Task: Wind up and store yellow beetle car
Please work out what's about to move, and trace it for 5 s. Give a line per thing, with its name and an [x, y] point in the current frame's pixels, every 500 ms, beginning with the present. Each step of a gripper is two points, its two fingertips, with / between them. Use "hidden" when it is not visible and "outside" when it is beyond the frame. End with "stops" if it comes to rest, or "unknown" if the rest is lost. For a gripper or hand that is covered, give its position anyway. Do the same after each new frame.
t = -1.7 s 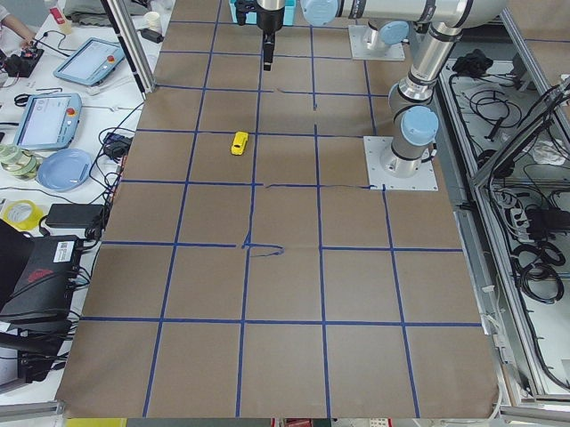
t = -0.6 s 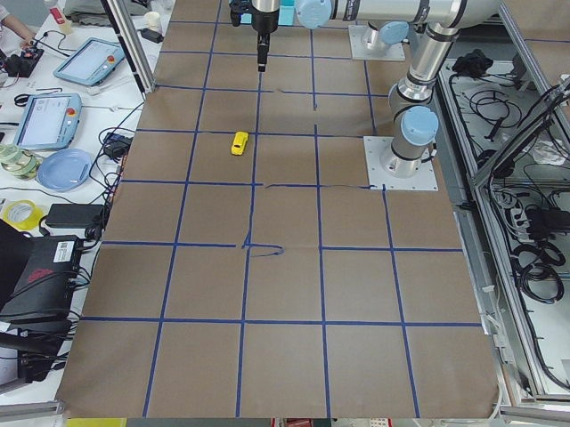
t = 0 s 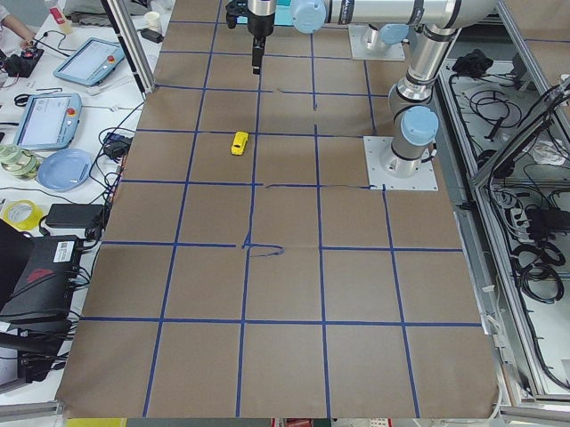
robot's left gripper: [257, 75]/[260, 58] [255, 76]/[260, 59] [254, 77]/[259, 60] [253, 78]/[260, 61] [250, 81]/[260, 65] [242, 93]/[259, 80] [230, 114]/[253, 107] [223, 128]/[246, 128] [226, 134]/[248, 136] stops

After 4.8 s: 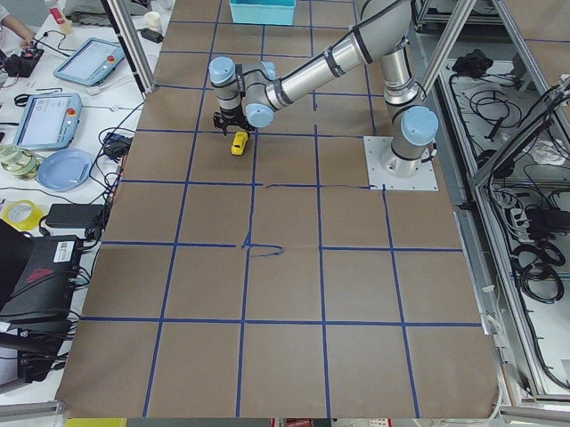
yellow toy beetle car: [240, 143] [240, 143] [240, 143] [239, 146] [239, 149] [239, 155] [238, 166] [238, 176] [240, 177] [251, 136] [261, 95]
robot's left gripper: [228, 135]/[249, 136] [230, 137]/[250, 138] [232, 140]/[251, 141] [236, 142]/[247, 142] [236, 146]/[246, 146] [236, 153]/[246, 154] [235, 164]/[246, 165] [236, 175]/[246, 176] [235, 180]/[248, 181] [230, 177]/[249, 177] [229, 161]/[248, 160]

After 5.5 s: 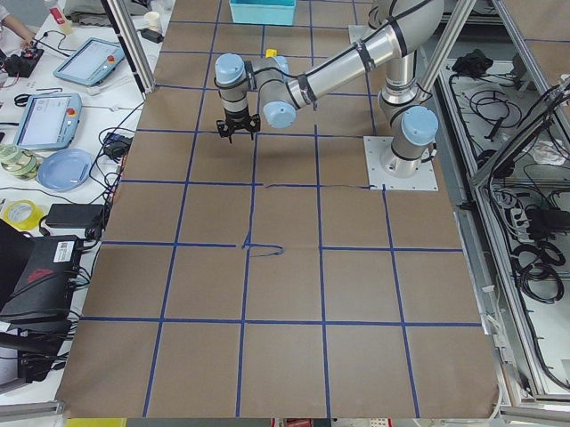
yellow toy beetle car: [271, 56] [273, 47] [275, 37] [276, 32] stops
robot's left gripper: [233, 140]/[252, 136] [238, 113]/[255, 105] [245, 89]/[259, 78] [254, 75]/[263, 60] [263, 72]/[264, 54] [264, 77]/[263, 60] stops
robot's right gripper: outside outside outside outside outside outside outside outside [288, 1]/[269, 2] [291, 18]/[273, 19] [292, 25]/[275, 25]

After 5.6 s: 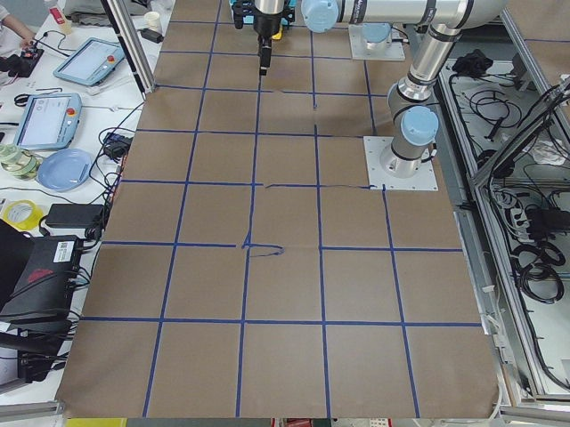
robot's right gripper: [288, 31]/[271, 30] [286, 33]/[273, 33] [283, 33]/[275, 32] [278, 28]/[269, 28] [272, 14]/[263, 13] outside outside outside outside stops

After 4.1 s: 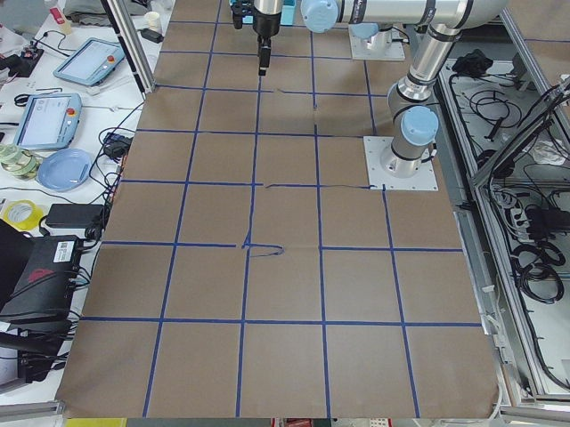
robot's right gripper: [276, 2]/[267, 1] [276, 4]/[268, 3] [277, 4]/[268, 4] [277, 6]/[269, 6] [278, 7]/[269, 7] outside outside outside outside outside outside

